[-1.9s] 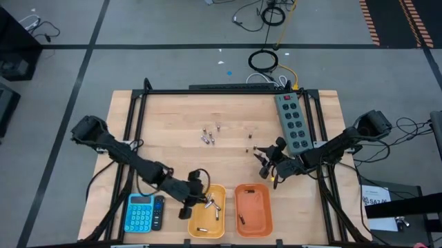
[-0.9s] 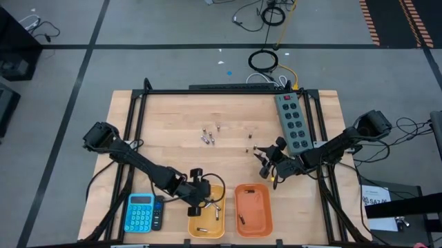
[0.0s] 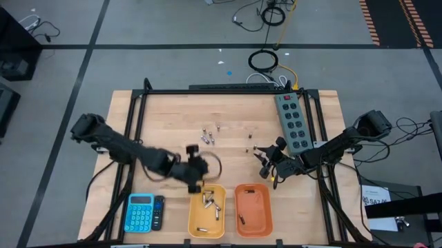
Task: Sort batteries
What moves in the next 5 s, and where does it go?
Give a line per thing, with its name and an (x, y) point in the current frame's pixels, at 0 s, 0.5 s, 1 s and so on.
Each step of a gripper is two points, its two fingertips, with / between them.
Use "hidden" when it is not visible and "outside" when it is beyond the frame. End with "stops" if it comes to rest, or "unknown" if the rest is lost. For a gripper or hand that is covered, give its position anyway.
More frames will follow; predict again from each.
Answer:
silver battery: (204, 131) (204, 131) (204, 131) (204, 131) (204, 131) (204, 131) (204, 131) (204, 131) (207, 133) (211, 150) (215, 175)
robot's left gripper: (209, 166)/(209, 171) (200, 139)/(201, 144) (195, 136)/(197, 141) (194, 133)/(196, 138) (193, 132)/(195, 138) (199, 128)/(201, 134) (202, 127)/(205, 134) (204, 126)/(207, 132) (205, 123)/(206, 124) (207, 181)/(206, 183) (211, 194)/(211, 198)

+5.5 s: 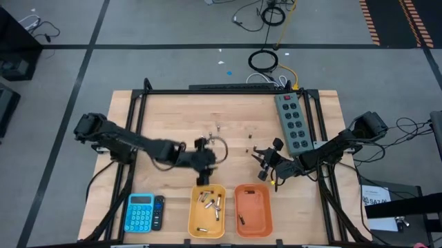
robot's left gripper: (217, 159)/(217, 167) (213, 140)/(212, 148) (213, 142)/(212, 149) (215, 137)/(214, 144) (215, 136)/(214, 144) (216, 139)/(214, 145) (214, 140)/(213, 146) (213, 143)/(213, 145) (226, 150)/(225, 152) (218, 186)/(217, 188) (214, 197)/(213, 198)

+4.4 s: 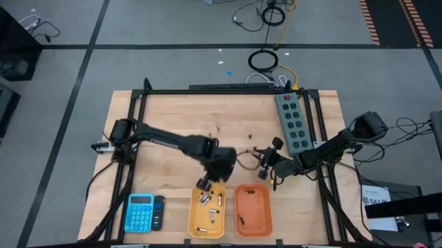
robot's left gripper: (220, 179)/(219, 181) (214, 195)/(213, 197) (214, 187)/(211, 193) (221, 164)/(218, 170) (216, 135)/(214, 141) (215, 124)/(216, 130) (224, 132)/(224, 138) (210, 128)/(211, 133) (205, 129)/(207, 135) (208, 130)/(210, 138) (211, 129)/(214, 137)
robot's right gripper: (252, 154)/(254, 150) (252, 154)/(254, 151) (252, 154)/(254, 151) (252, 154)/(254, 151) (253, 156)/(254, 153) (256, 161)/(257, 158) (258, 162)/(260, 159) (259, 160)/(261, 157) stops

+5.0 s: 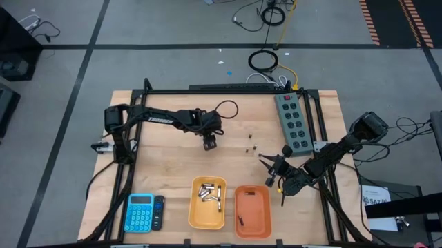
robot's left gripper: (211, 129)/(214, 137) (211, 133)/(212, 136) (215, 131)/(215, 133) (219, 173)/(218, 174) (215, 189)/(214, 193) (222, 153)/(222, 160) (213, 125)/(215, 130) (217, 123)/(221, 131) (220, 122)/(224, 130) (221, 125)/(223, 130) (223, 138)/(223, 140)

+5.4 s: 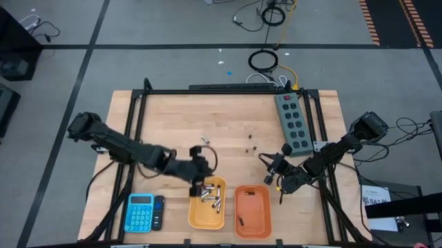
robot's left gripper: (214, 170)/(214, 172) (211, 185)/(211, 187) (214, 181)/(214, 187) (221, 177)/(221, 183) (227, 153)/(227, 159) (227, 150)/(228, 156) (226, 151)/(227, 157) (217, 156)/(218, 162) (204, 152)/(205, 158) (199, 149)/(200, 155) (199, 150)/(200, 156)
robot's right gripper: (259, 157)/(261, 154) (259, 156)/(261, 153) (259, 156)/(261, 153) (262, 155)/(264, 152) (263, 155)/(264, 151) (263, 147)/(265, 143) (265, 139)/(266, 137) (263, 151)/(266, 147) (263, 152)/(267, 148) (259, 153)/(263, 148) (258, 153)/(261, 149)

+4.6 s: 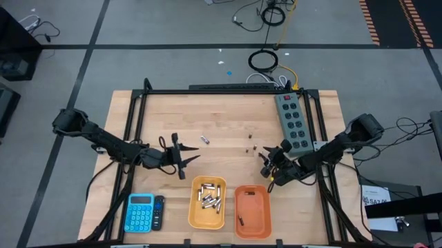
black battery: (260, 155) (260, 155) hidden (262, 158) (262, 159) (261, 160) (259, 158) (256, 180) (252, 201) (252, 200) (254, 206)
robot's left gripper: (199, 149)/(200, 155) (199, 150)/(200, 156) (199, 150)/(200, 156) (199, 150)/(200, 156) (199, 151)/(200, 157) (199, 151)/(200, 157) (199, 152)/(200, 157) (199, 152)/(200, 158) (200, 143)/(201, 149) stops
robot's right gripper: (259, 152)/(263, 148) (258, 153)/(261, 149) (259, 151)/(259, 151) (259, 153)/(259, 152) (260, 163)/(264, 156) (262, 162)/(263, 161) (261, 159)/(261, 158) (256, 186)/(256, 185) (252, 204)/(252, 202) (251, 200)/(251, 195) (253, 170)/(255, 166)

